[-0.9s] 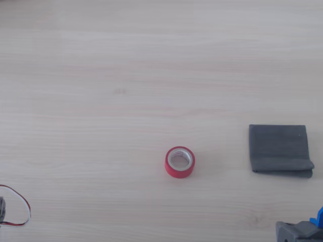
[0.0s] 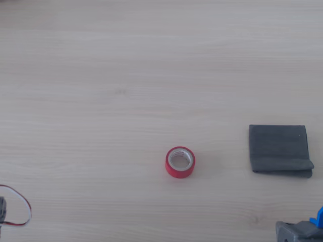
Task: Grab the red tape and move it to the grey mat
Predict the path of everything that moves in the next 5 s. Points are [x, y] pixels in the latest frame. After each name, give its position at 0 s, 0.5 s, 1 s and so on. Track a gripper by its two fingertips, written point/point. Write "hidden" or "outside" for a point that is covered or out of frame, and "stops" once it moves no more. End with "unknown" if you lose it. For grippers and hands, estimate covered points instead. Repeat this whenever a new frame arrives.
red tape roll: [180, 162] [180, 162] [180, 162] [180, 162] [180, 162] [180, 162] [180, 162] [180, 162] [171, 161] [168, 128] [226, 113]
right gripper: [278, 223]/[282, 222] [277, 223]/[281, 222] [273, 216]/[276, 214] [253, 191]/[257, 186] [214, 163]/[221, 151] [186, 151]/[193, 139] [179, 155]/[186, 142] [179, 162]/[186, 150] [173, 158]/[176, 152] [172, 124]/[176, 118] [232, 111]/[236, 106]

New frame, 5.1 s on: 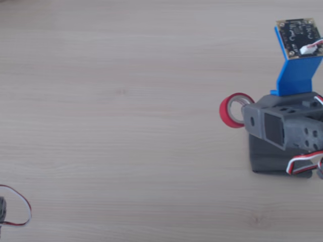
red tape roll: [238, 110] [301, 110] [309, 114] [298, 126] [286, 144] stops
right gripper: [244, 108]/[248, 104] [308, 109]/[313, 105] [315, 112]/[320, 108] [304, 122]/[308, 117] [290, 140]/[295, 135] [288, 139]/[295, 132] [297, 106]/[307, 105] [304, 124]/[309, 124] [302, 160]/[306, 160] [296, 192]/[299, 192] [290, 221]/[294, 220]

